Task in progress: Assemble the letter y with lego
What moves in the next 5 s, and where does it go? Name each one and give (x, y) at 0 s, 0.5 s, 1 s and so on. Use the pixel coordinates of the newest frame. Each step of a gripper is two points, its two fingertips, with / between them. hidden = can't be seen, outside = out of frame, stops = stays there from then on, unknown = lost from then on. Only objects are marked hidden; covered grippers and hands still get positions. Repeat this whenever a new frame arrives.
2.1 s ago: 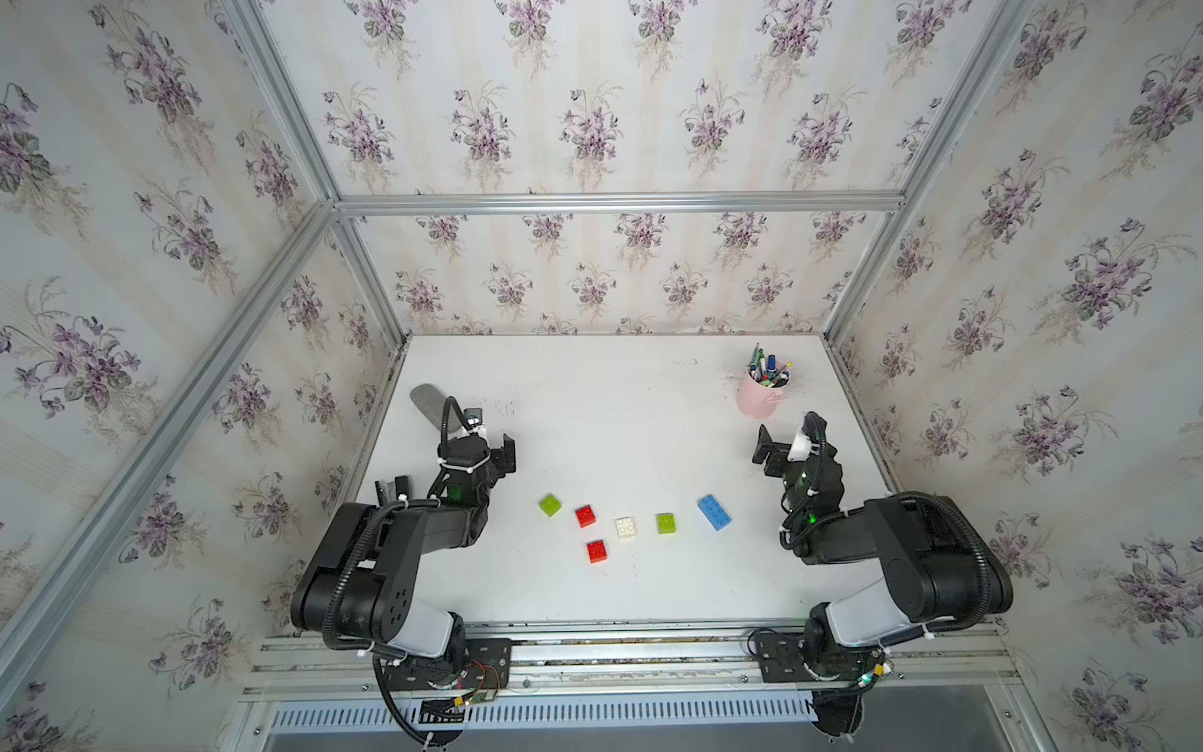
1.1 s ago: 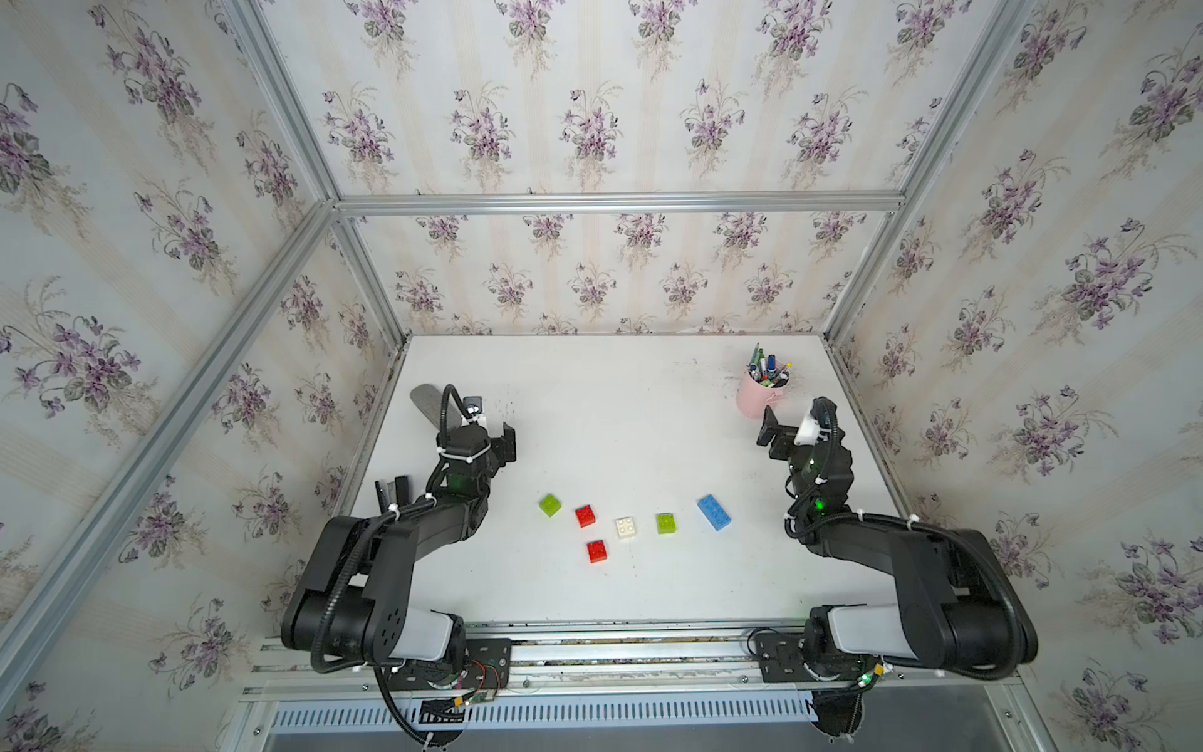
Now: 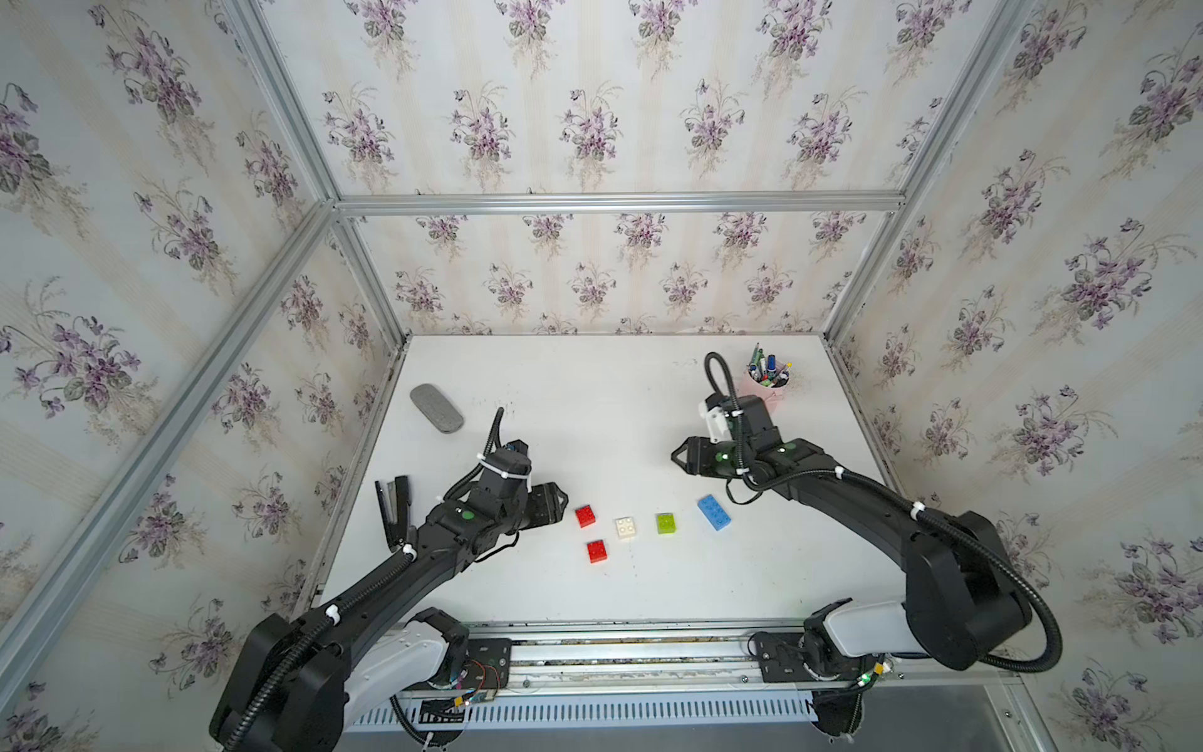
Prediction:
red square lego brick: (585, 515) (585, 515) (585, 515) (585, 515) (585, 515) (590, 511) (593, 507) (603, 500) stops
white square lego brick: (626, 526) (626, 526) (626, 526) hidden hidden hidden hidden hidden hidden hidden (607, 500)
robot's left gripper: (541, 504)/(567, 498) (554, 552)/(574, 551) (545, 551)/(570, 548) (543, 550)/(568, 546) (551, 538)/(571, 535) (572, 523)/(585, 521) (574, 518)/(586, 518) (583, 505)/(594, 504) (559, 518)/(571, 516) (554, 525)/(566, 523) (552, 527)/(564, 525)
robot's right gripper: (672, 457)/(692, 459) (628, 514)/(649, 506) (618, 531)/(639, 521) (616, 532)/(635, 523) (629, 524)/(642, 519) (640, 509)/(653, 505) (633, 501)/(645, 496) (627, 500)/(639, 495) (611, 501)/(622, 495) stops

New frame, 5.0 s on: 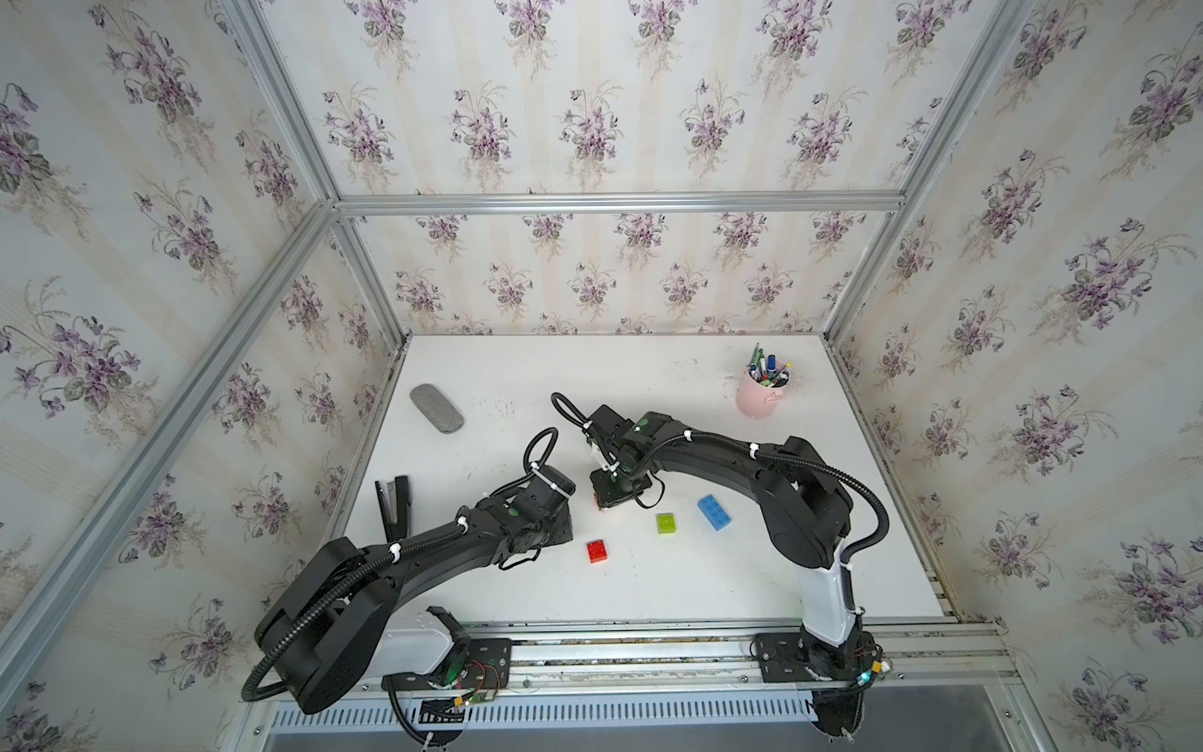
red square lego brick: (603, 498) (603, 498) (603, 498) (604, 497) (612, 489) (629, 465) stops
white square lego brick: (607, 500) (607, 500) (609, 498) (610, 498) (617, 491) (631, 466) (630, 456) stops
robot's left gripper: (551, 527)/(564, 525) (549, 529)/(562, 526) (545, 532)/(558, 529) (544, 533)/(557, 530) (544, 532)/(557, 529) (550, 517)/(565, 514) (551, 515)/(565, 512) (549, 517)/(566, 514) (575, 532)/(596, 532) stops
robot's right gripper: (602, 503)/(614, 499) (602, 504)/(615, 500) (606, 504)/(618, 500) (607, 507)/(619, 502) (609, 502)/(622, 498) (625, 467)/(638, 464) (621, 458)/(641, 454) (641, 460)/(663, 455) (669, 502)/(693, 498) (658, 524)/(682, 520) (658, 528)/(677, 525)

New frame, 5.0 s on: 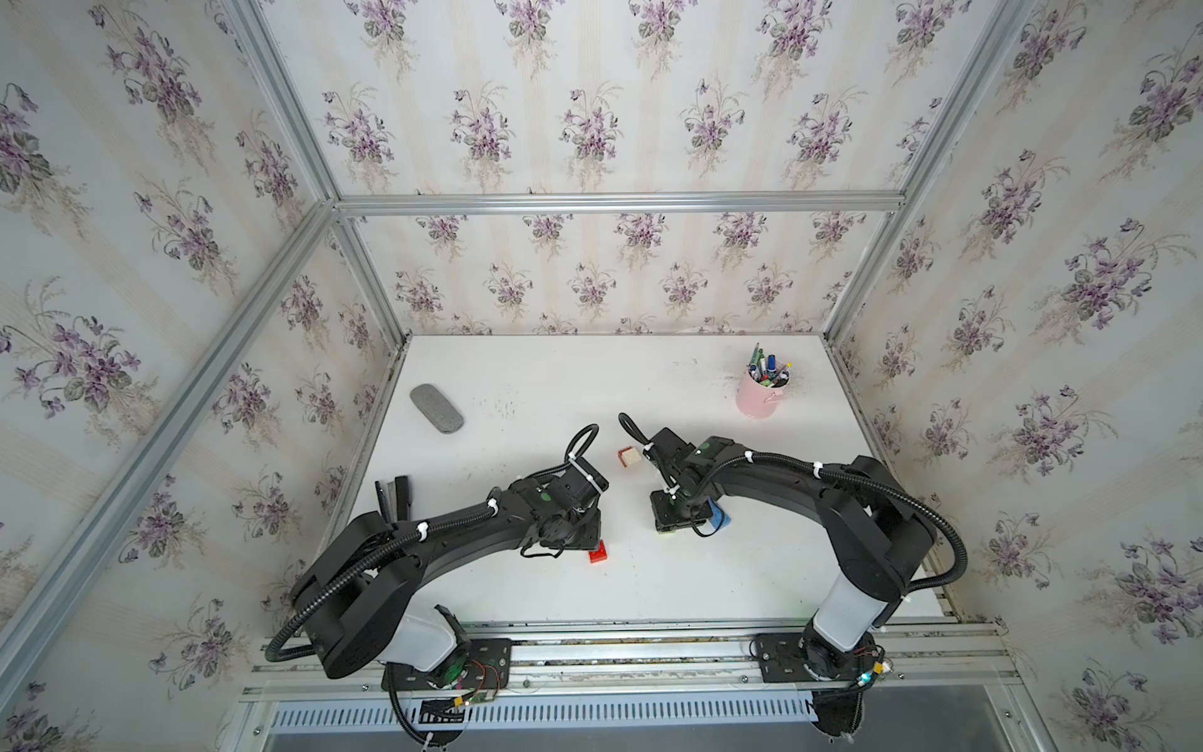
blue long lego brick: (714, 511) (714, 511) (709, 514) (704, 518) (699, 521) (691, 529) (682, 538) (679, 541) (680, 541) (679, 537) (676, 529)
robot's left gripper: (576, 536)/(598, 536) (576, 535)/(599, 535) (584, 527)/(607, 528) (586, 527)/(608, 528) (583, 529)/(605, 530) (583, 529)/(606, 530) (583, 529)/(606, 530) (584, 523)/(608, 525) (595, 530)/(620, 533) (598, 538)/(623, 542) (597, 539)/(621, 543)
robot's right gripper: (658, 528)/(677, 525) (660, 520)/(674, 518) (731, 495)/(746, 497) (722, 506)/(737, 508) (694, 505)/(707, 506) (708, 510)/(722, 510) (690, 529)/(704, 528) (674, 515)/(687, 513) (672, 524)/(685, 520) stops

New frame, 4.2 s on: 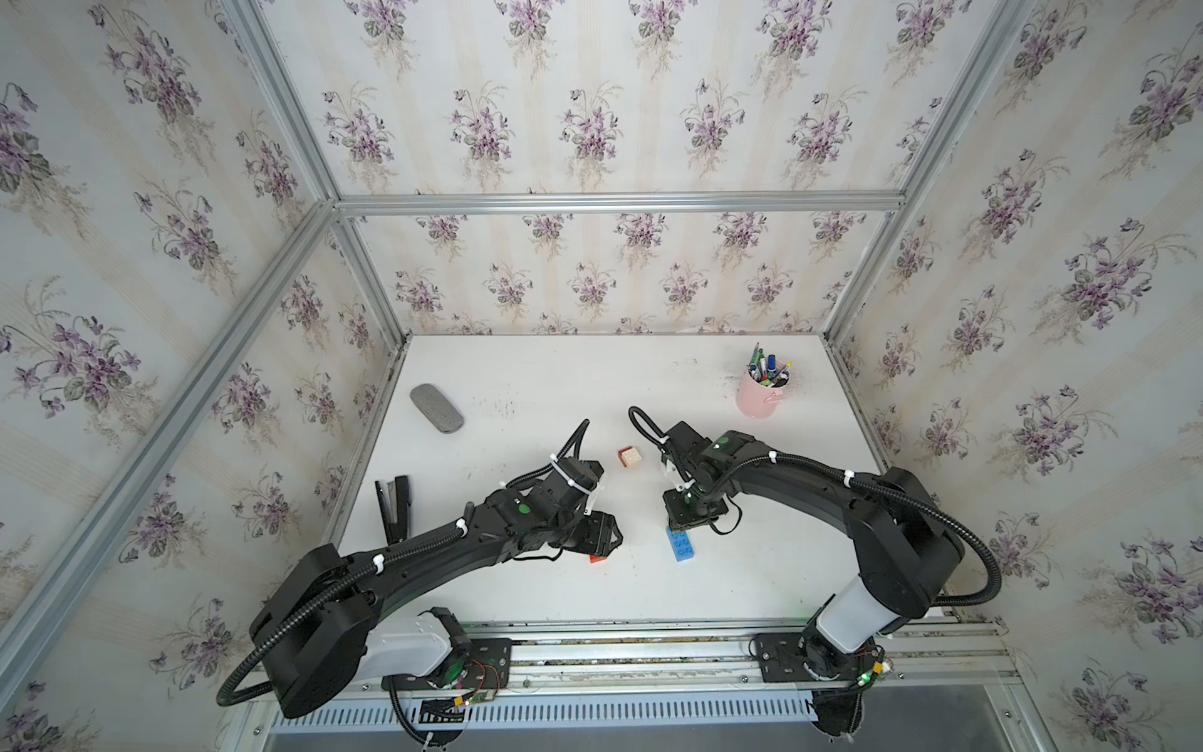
green square lego brick: (677, 526) (675, 520) (673, 513) (671, 506) (658, 491) (659, 494) (660, 496) hidden hidden hidden hidden
blue long lego brick: (680, 541) (678, 534) (675, 526) (673, 519) (662, 506) stops
red square lego brick: (596, 551) (596, 551) (596, 551) (596, 551) (596, 551) (596, 551) (596, 551) (596, 551) (598, 551) (605, 549) (625, 531)
robot's left gripper: (598, 536)/(622, 541) (598, 538)/(623, 543) (596, 539)/(621, 543) (592, 538)/(618, 542) (584, 536)/(611, 540) (574, 528)/(602, 529) (526, 535)/(553, 527) (500, 553)/(527, 538) (498, 559)/(524, 543) (498, 556)/(525, 541) (510, 545)/(537, 532)
robot's right gripper: (674, 527)/(687, 523) (672, 527)/(685, 524) (674, 529)/(688, 526) (665, 504)/(678, 502) (652, 491)/(665, 489) (645, 478)/(668, 474) (609, 515)/(630, 506) (587, 546)/(608, 533) (585, 553)/(607, 539) (598, 546)/(611, 539) (620, 530)/(639, 519)

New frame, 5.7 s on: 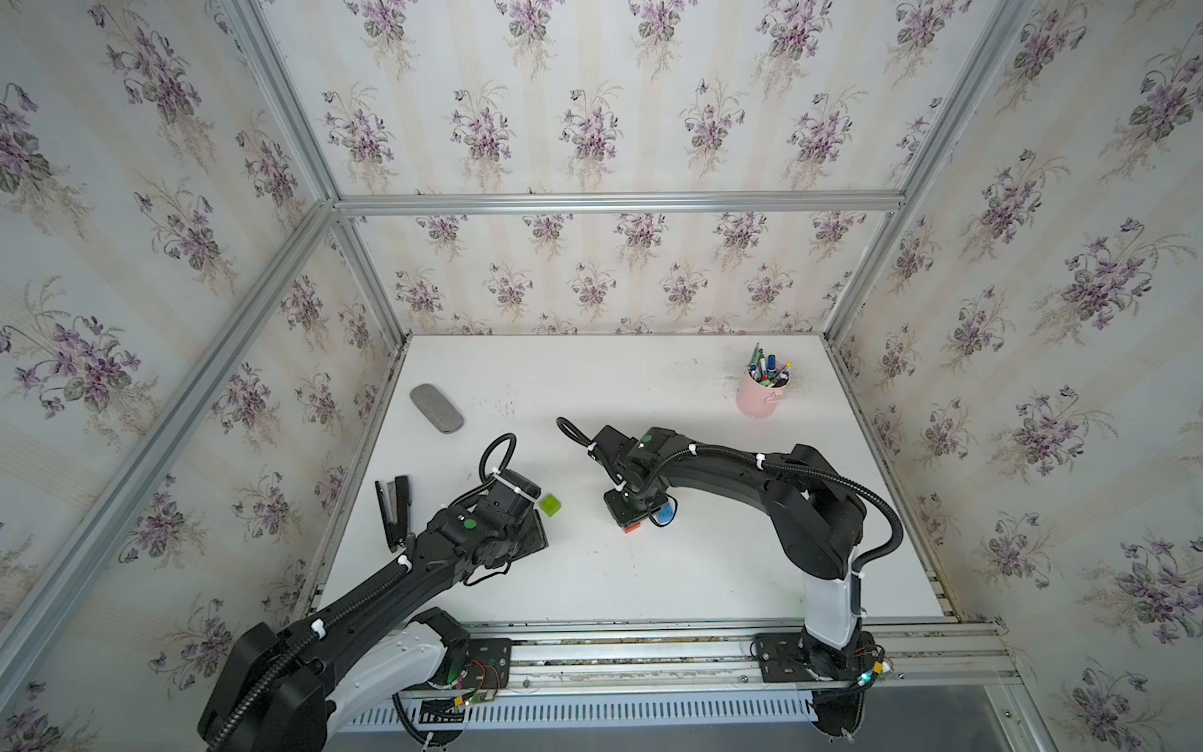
red square lego brick: (630, 523) (665, 512) (673, 513) (669, 515) (669, 515) (678, 522) (679, 521) (682, 517) (682, 515) stops
robot's left gripper: (516, 545)/(543, 533) (556, 530)/(584, 525) (578, 531)/(604, 528) (578, 533)/(604, 530) (577, 534)/(603, 532) (576, 534)/(602, 531) (573, 534)/(599, 531) (574, 528)/(600, 525) (570, 519)/(597, 516) (559, 516)/(587, 512) (531, 516)/(564, 505)
robot's right gripper: (622, 522)/(635, 515) (657, 510)/(670, 504) (666, 513)/(679, 508) (662, 516)/(675, 512) (663, 517)/(676, 512) (671, 524)/(684, 519) (672, 528)/(685, 524) (667, 510)/(690, 502) (663, 506)/(687, 498) (667, 507)/(680, 503) (664, 493)/(677, 489)

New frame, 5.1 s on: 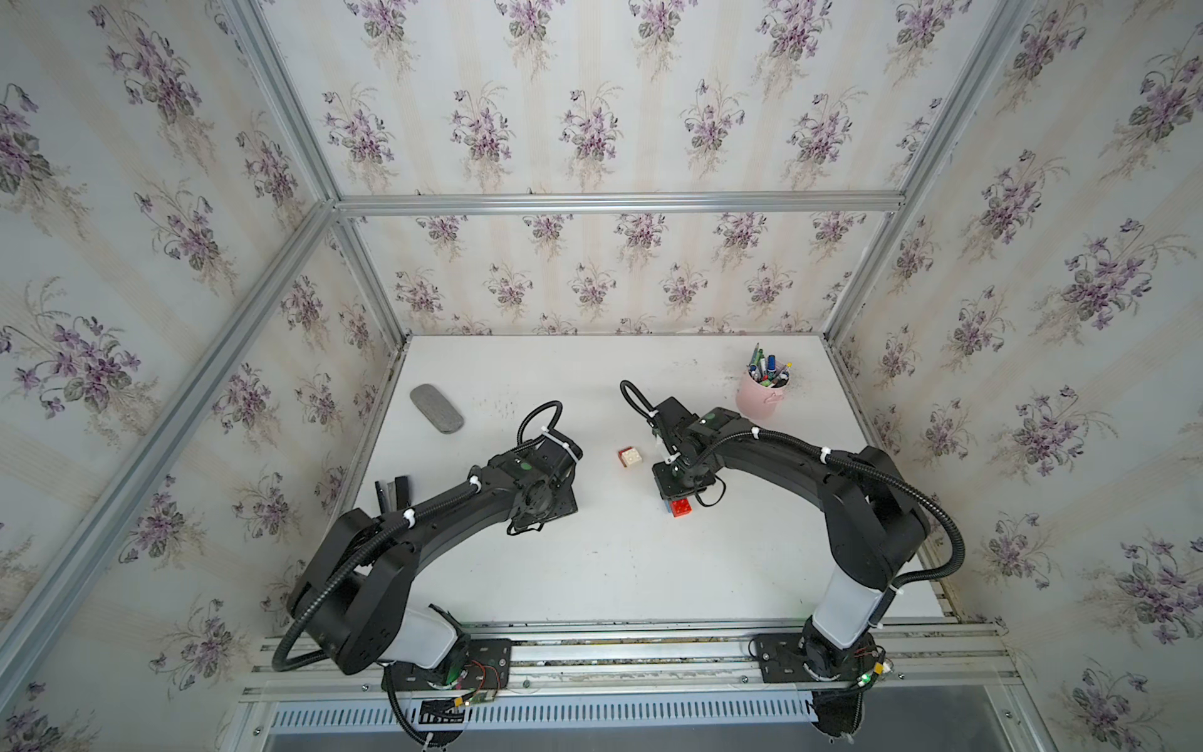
green square lego brick: hidden hidden (667, 483) (667, 482) (667, 481) hidden hidden (586, 485) (582, 488) stops
blue long lego brick: (675, 496) (674, 494) (673, 491) (672, 487) (662, 483) (640, 480) (605, 494) stops
red square lego brick: (680, 506) (679, 503) (678, 499) (676, 494) (667, 490) (650, 486) (615, 500) stops
robot's left gripper: (532, 514)/(565, 503) (537, 509)/(566, 499) (548, 501)/(561, 498) (581, 503)/(595, 504) (582, 509)/(606, 515) (557, 509)/(588, 515) (516, 541)/(551, 538) (516, 547)/(551, 543) stops
robot's right gripper: (665, 495)/(678, 491) (664, 491)/(678, 488) (663, 488)/(676, 485) (661, 482)/(674, 479) (658, 480)/(671, 476) (630, 476)/(642, 470) (593, 495)/(602, 484) (596, 502)/(601, 489) stops

